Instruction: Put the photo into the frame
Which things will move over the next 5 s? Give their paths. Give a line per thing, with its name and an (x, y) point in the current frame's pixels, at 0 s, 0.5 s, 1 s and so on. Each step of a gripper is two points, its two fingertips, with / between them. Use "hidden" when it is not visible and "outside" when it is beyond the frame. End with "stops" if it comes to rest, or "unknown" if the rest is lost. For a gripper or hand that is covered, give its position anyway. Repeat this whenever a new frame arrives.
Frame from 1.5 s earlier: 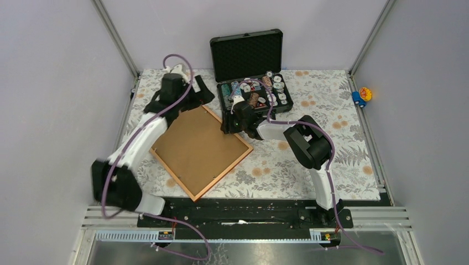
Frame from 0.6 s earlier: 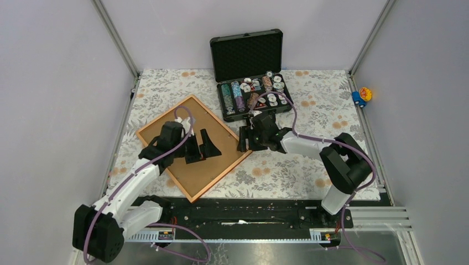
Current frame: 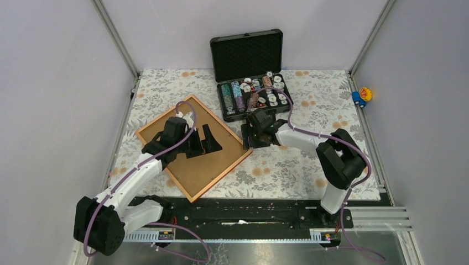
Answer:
wooden picture frame with sunset photo: (193, 143) (193, 143) (193, 143) (193, 143) (193, 143) (193, 142) (193, 141) (192, 138) (190, 135) stops
robot's left gripper: (205, 152)/(221, 147) (193, 150)/(211, 146) (174, 150)/(192, 140) (151, 163)/(165, 148) (160, 171)/(165, 164) (164, 172)/(167, 167) (166, 168)/(168, 165) (163, 164)/(165, 161) (160, 158)/(162, 155) stops
robot's right gripper: (244, 148)/(257, 146) (242, 145)/(256, 141) (240, 144)/(253, 140) (240, 147)/(254, 142) (236, 142)/(250, 137) (226, 150)/(240, 143) (221, 166)/(234, 156) (217, 191)/(220, 169) (210, 195)/(207, 176) (199, 180)/(199, 165) (195, 176)/(196, 168)

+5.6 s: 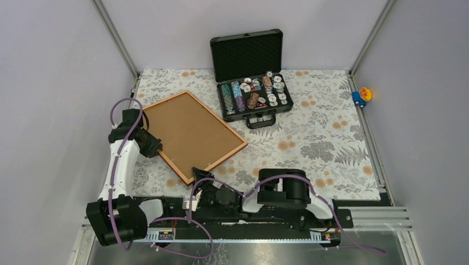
wooden picture frame with sunset photo: (188, 130) (187, 130) (185, 127) (181, 124) (187, 118) (185, 113) (175, 114) (171, 118) (172, 121) (173, 123) (174, 124)
robot's left gripper: (158, 153)/(160, 150) (148, 143)/(157, 132) (140, 115)/(158, 102) (142, 105)/(162, 95) (138, 105)/(159, 95) (142, 111)/(162, 101) (158, 116)/(178, 108) (164, 117)/(183, 111) (165, 118)/(184, 112) (163, 118)/(183, 112) (168, 114)/(187, 109)
robot's right gripper: (191, 173)/(192, 168) (189, 172)/(190, 167) (187, 167)/(190, 161) (186, 155)/(193, 149) (203, 134)/(209, 133) (202, 130)/(206, 130) (194, 132)/(198, 133) (194, 138)/(197, 140) (195, 145)/(201, 149) (192, 148)/(205, 156) (206, 152)/(226, 150)

